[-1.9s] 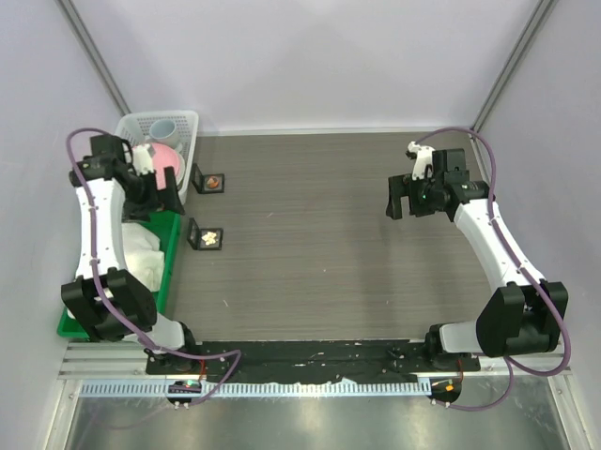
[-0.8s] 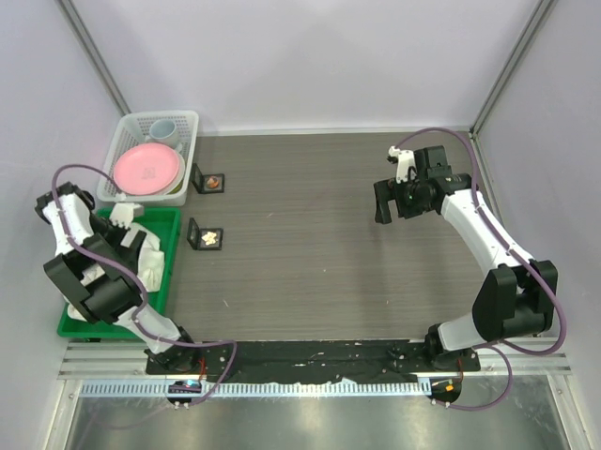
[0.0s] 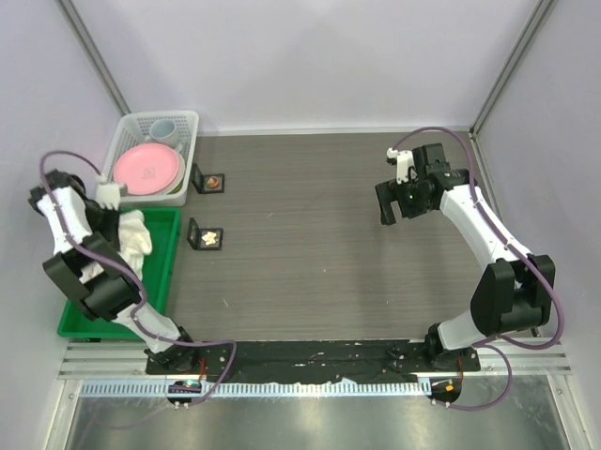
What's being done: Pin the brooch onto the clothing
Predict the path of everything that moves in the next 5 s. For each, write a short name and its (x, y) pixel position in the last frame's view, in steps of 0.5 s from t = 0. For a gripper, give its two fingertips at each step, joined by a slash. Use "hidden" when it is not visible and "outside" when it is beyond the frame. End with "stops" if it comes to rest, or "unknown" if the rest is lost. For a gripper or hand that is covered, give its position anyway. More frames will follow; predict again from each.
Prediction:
white Coca-Cola T-shirt: (118, 247) (226, 217) (334, 186) (347, 247) (346, 276) (346, 276) (345, 276) (344, 276) (338, 274) (339, 271) (344, 267)
robot's left gripper: (117, 248)/(119, 249) (145, 118)/(148, 119) (321, 125)/(323, 127) (350, 217)/(353, 226) (287, 234)/(295, 250) (304, 263)/(308, 284) (304, 270)/(309, 290) (300, 270)/(300, 270) (296, 262)/(296, 263) (294, 244)/(295, 245) (287, 247)/(294, 257)
robot's right gripper: (384, 222)/(412, 211) (383, 196)/(413, 187) (431, 181)/(462, 184) (432, 192)/(461, 191) (408, 242)/(430, 231) (402, 291)/(414, 267) (393, 300)/(404, 277) (387, 298)/(395, 280) (385, 289)/(385, 288) (396, 246)/(396, 246) (401, 232)/(401, 232)

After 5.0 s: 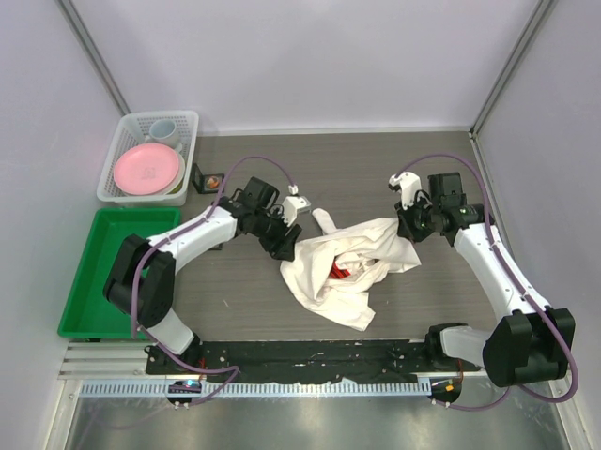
white Coca-Cola T-shirt: (345, 266) (345, 256) (349, 218) (352, 180) (364, 181) (374, 208) (364, 238) (360, 243) stops
robot's left gripper: (286, 248)/(294, 258) (290, 258)/(293, 261) (293, 204)/(294, 204) (272, 119)/(273, 119) (247, 117)/(247, 118) (272, 77)/(273, 77) (266, 131)/(292, 140) (263, 167)/(280, 173) (263, 204)/(266, 205) (254, 220)/(254, 220) (238, 202)/(241, 203)
robot's right gripper: (401, 232)/(401, 232) (401, 232)/(401, 232) (418, 193)/(418, 193) (465, 95)/(466, 95) (528, 89)/(529, 89) (517, 56)/(517, 56) (434, 142)/(466, 131) (444, 188)/(470, 181) (447, 205)/(460, 204) (451, 212)/(463, 210) (464, 190)/(483, 188)

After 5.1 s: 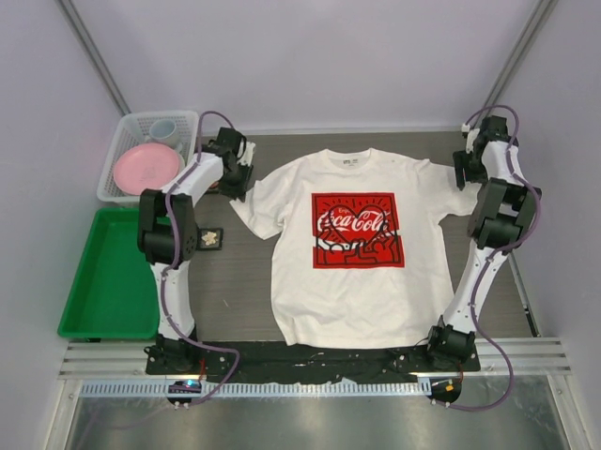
white Coca-Cola T-shirt: (359, 242) (359, 242) (362, 239) (372, 231) stops
robot's left gripper: (238, 198)/(246, 200) (282, 202)/(294, 208) (273, 210)/(286, 214) (265, 194)/(281, 198) (260, 188)/(278, 198) (257, 202)/(271, 212) (251, 219)/(262, 226) (241, 190)/(264, 203) (211, 177)/(240, 194) (212, 230)/(223, 245) (207, 224)/(216, 241)
robot's right gripper: (461, 189)/(483, 186) (430, 201)/(450, 199) (432, 204)/(447, 202) (436, 188)/(459, 185) (436, 202)/(462, 197) (444, 258)/(465, 254) (453, 275)/(473, 272) (457, 231)/(490, 223) (425, 162)/(460, 149) (382, 199)/(408, 192) (378, 200)/(403, 193)

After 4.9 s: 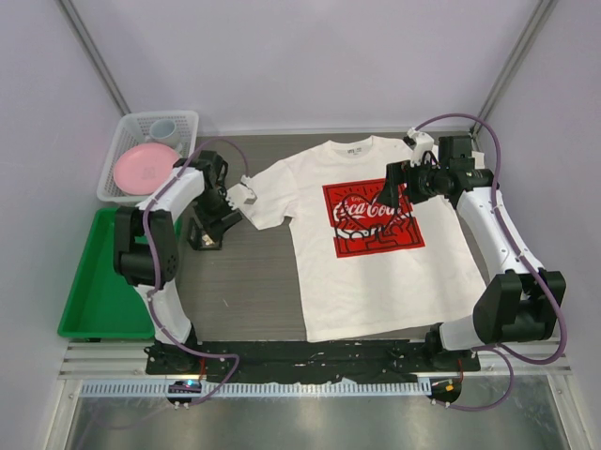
gold flower brooch: (209, 238) (209, 238) (209, 240) (210, 237) hidden hidden hidden hidden (300, 237) stops
robot's left gripper: (208, 225)/(217, 241) (206, 228)/(214, 242) (207, 232)/(212, 242) (210, 236)/(211, 239) (213, 232)/(213, 232) (251, 210)/(251, 210) (288, 239)/(288, 240) (295, 241)/(295, 241) stops
robot's right gripper: (378, 200)/(403, 193) (377, 201)/(402, 194) (377, 200)/(402, 193) (377, 198)/(402, 191) (377, 197)/(402, 190) (357, 193)/(373, 191) (321, 224)/(328, 226) (308, 234)/(310, 234) (304, 231)/(305, 231) (303, 232)/(303, 232) (300, 236)/(301, 237)

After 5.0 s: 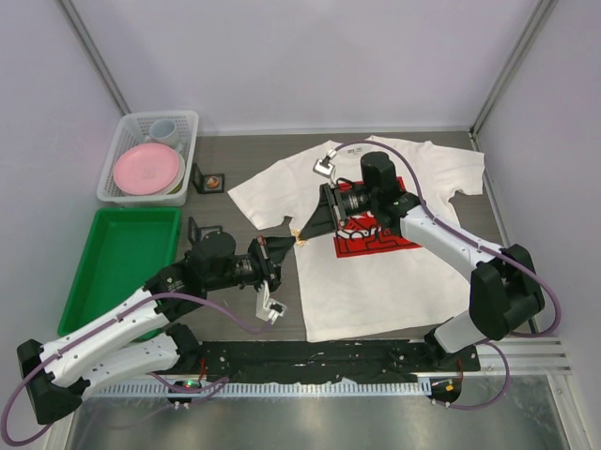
gold flower brooch: (299, 238) (297, 239) (306, 228) (316, 216) (317, 214) (317, 216) (318, 219) (318, 221) (319, 220) stops
robot's left gripper: (295, 241)/(295, 242) (293, 243)/(293, 243) (279, 206)/(281, 234) (297, 222)/(303, 238) (309, 213)/(313, 222) (315, 217)/(315, 217) (312, 221)/(312, 221) (313, 221)/(313, 221) (310, 215)/(314, 223) (310, 209)/(315, 217) (314, 209)/(318, 214)
robot's right gripper: (300, 236)/(301, 237) (300, 236)/(300, 236) (316, 215)/(316, 215) (324, 211)/(324, 211) stops

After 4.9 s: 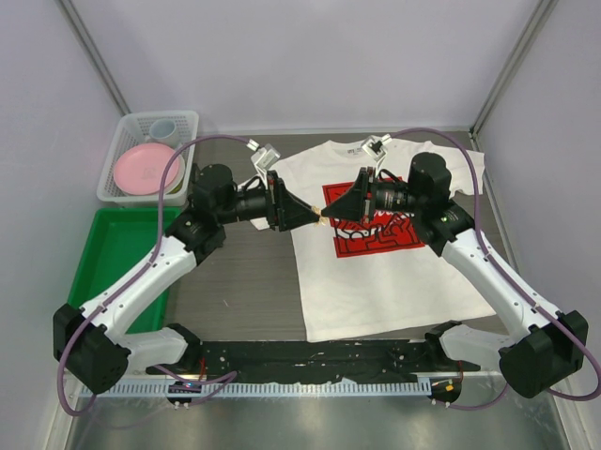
robot's left gripper: (314, 210)/(318, 215) (314, 211)/(317, 214) (303, 221)/(308, 228) (310, 213)/(317, 224) (313, 213)/(318, 218) (314, 212)/(317, 215) (312, 216)/(314, 217) (313, 216)/(316, 220) (316, 213)/(317, 215) (317, 209)/(319, 210) (314, 202)/(321, 204)

